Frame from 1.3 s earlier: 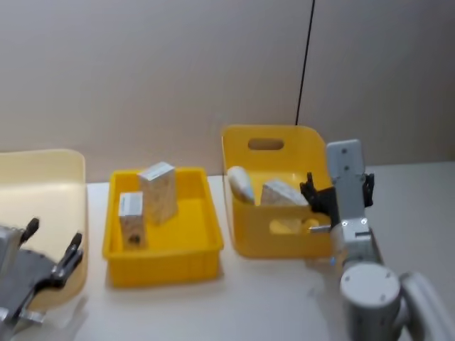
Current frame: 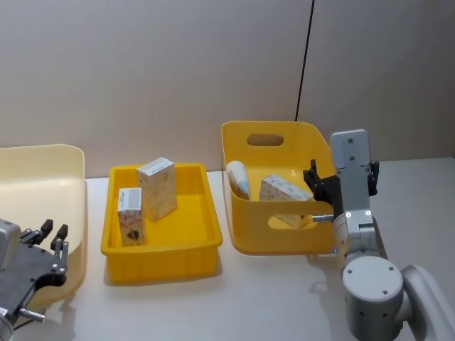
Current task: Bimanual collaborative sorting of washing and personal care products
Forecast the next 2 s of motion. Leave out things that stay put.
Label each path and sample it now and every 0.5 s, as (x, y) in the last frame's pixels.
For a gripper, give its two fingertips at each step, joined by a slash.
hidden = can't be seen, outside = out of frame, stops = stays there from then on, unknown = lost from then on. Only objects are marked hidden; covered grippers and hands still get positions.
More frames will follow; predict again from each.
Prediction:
left gripper: (50, 221)/(65, 226) (39, 216)/(77, 229) (32, 214)/(84, 232) stops
right gripper: (313, 161)/(377, 163) (299, 167)/(360, 164) (273, 183)/(327, 175) (243, 207)/(288, 193) (225, 226)/(269, 209)

